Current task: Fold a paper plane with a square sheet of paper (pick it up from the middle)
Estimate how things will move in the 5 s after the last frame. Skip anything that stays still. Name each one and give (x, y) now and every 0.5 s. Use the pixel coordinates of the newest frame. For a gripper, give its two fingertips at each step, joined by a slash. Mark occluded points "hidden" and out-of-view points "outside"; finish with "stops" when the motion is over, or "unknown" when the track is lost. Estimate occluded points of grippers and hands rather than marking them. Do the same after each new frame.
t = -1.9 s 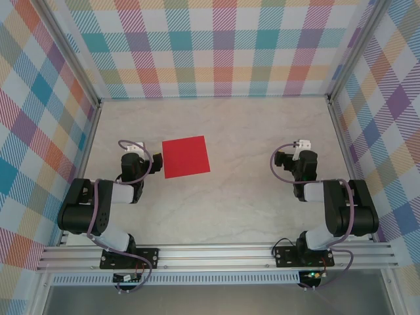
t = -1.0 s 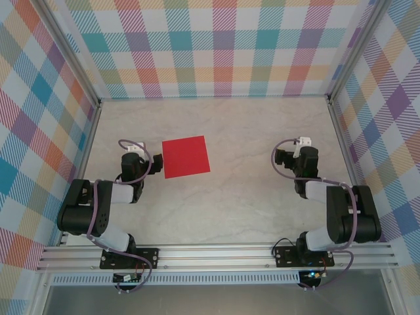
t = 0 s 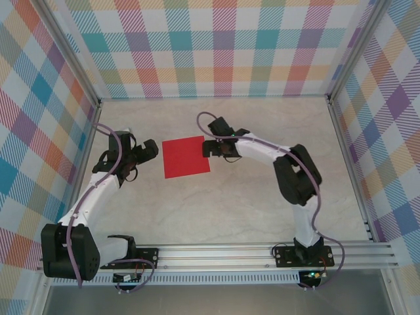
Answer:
red square sheet of paper: (186, 157) (186, 157) (196, 160) (212, 165) (219, 167) (220, 169) (225, 175) (229, 180) stops
robot's left gripper: (131, 155)/(153, 146) (131, 160)/(153, 151) (131, 161)/(152, 152) (131, 162)/(152, 153) (129, 163)/(150, 154) (129, 165)/(150, 155) stops
robot's right gripper: (209, 151)/(230, 150) (203, 153)/(223, 150) (218, 165)/(237, 155) (233, 167)/(253, 159) (199, 165)/(218, 160) (204, 176)/(223, 167) (219, 193)/(239, 182) (217, 180)/(238, 173) (218, 184)/(237, 177) (219, 183)/(235, 178) (219, 182)/(239, 174)

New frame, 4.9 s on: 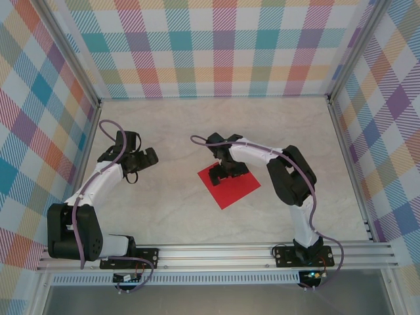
red square sheet of paper: (229, 180) (229, 180) (230, 180) (220, 176) (214, 169) (218, 173) (220, 174) stops
robot's left gripper: (131, 167)/(152, 158) (131, 168)/(152, 158) (131, 169)/(153, 160) (132, 169)/(153, 160) (149, 171)/(164, 161) (179, 172)/(189, 167) (209, 172)/(212, 171) (214, 173)/(215, 172) (214, 171)/(216, 171) (211, 167)/(215, 166) (209, 165)/(214, 163)
robot's right gripper: (219, 182)/(239, 174) (220, 182)/(240, 174) (222, 181)/(238, 175) (224, 179)/(232, 177) (212, 164)/(213, 164) (221, 172)/(224, 173) (222, 172)/(226, 173) (223, 173)/(232, 175) (222, 170)/(233, 171) (225, 169)/(234, 170) (227, 169)/(234, 170)

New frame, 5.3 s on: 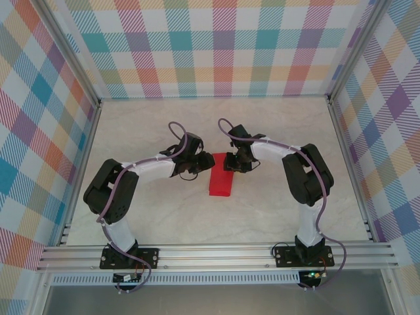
robot's left gripper: (209, 165)/(213, 163) (210, 167)/(214, 165) (214, 168)/(217, 167) (217, 170)/(220, 168) stops
robot's right gripper: (228, 169)/(235, 170) (228, 169)/(235, 170) (228, 170)/(235, 171) (227, 170)/(235, 171) (227, 170)/(235, 171) (227, 170)/(235, 171) (230, 166)/(242, 168) (227, 177)/(238, 180) (226, 183)/(236, 184) stops

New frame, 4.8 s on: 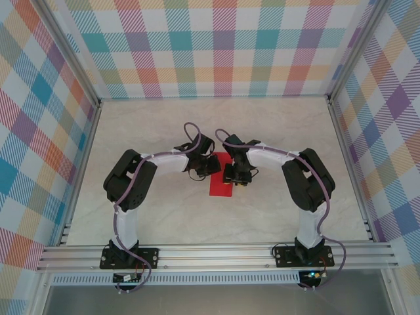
robot's right gripper: (228, 183)/(237, 185) (228, 183)/(237, 185) (228, 170)/(237, 172) (227, 162)/(231, 164) (229, 163)/(233, 164) (230, 161)/(233, 162) (232, 158)/(232, 158) (233, 165)/(233, 165) (231, 175)/(231, 175) (232, 176)/(232, 176) (231, 181)/(231, 181)

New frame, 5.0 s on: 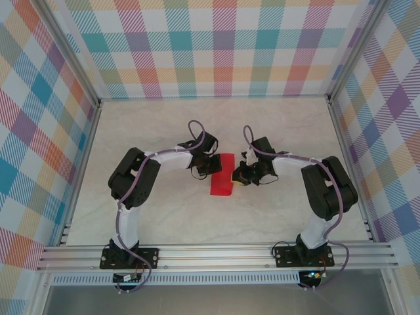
red square sheet of paper: (222, 175) (222, 175) (223, 174) (224, 174) (224, 174) (226, 175) (230, 176) stops
robot's left gripper: (219, 170)/(220, 170) (219, 170)/(220, 170) (220, 170)/(221, 170) (221, 169)/(222, 169) (221, 169)/(222, 169) (221, 169)/(222, 169) (220, 171)/(224, 169) (230, 186)/(234, 185) (227, 195)/(229, 195) stops
robot's right gripper: (231, 181)/(231, 181) (232, 185)/(232, 185) (232, 191)/(232, 191) (233, 192)/(233, 192) (234, 190)/(234, 190) (229, 163)/(229, 163) (237, 166)/(237, 166) (244, 170)/(244, 170) (244, 168)/(244, 168) (237, 179)/(237, 179) (232, 188)/(232, 188)

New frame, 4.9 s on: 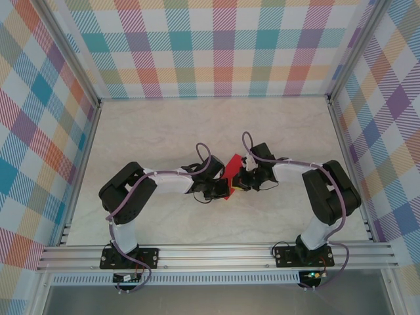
red square sheet of paper: (231, 177) (231, 176) (231, 176) (232, 177) (232, 177) (232, 177) (232, 177) (227, 179) (212, 185) stops
robot's left gripper: (228, 195)/(228, 195) (228, 195)/(228, 195) (228, 196)/(228, 196) (228, 196)/(228, 196) (228, 195)/(228, 195) (226, 195)/(228, 195) (201, 174)/(215, 170) (179, 177)/(194, 171) (172, 178)/(187, 170) (165, 181)/(180, 172) (164, 183)/(179, 173)
robot's right gripper: (232, 186)/(232, 186) (233, 189)/(233, 189) (237, 185)/(237, 185) (244, 174)/(244, 174) (252, 167)/(252, 167) (260, 157)/(262, 158) (243, 169)/(252, 173) (233, 169)/(244, 171) (211, 177)/(220, 173) (207, 180)/(212, 179) (208, 196)/(213, 195)

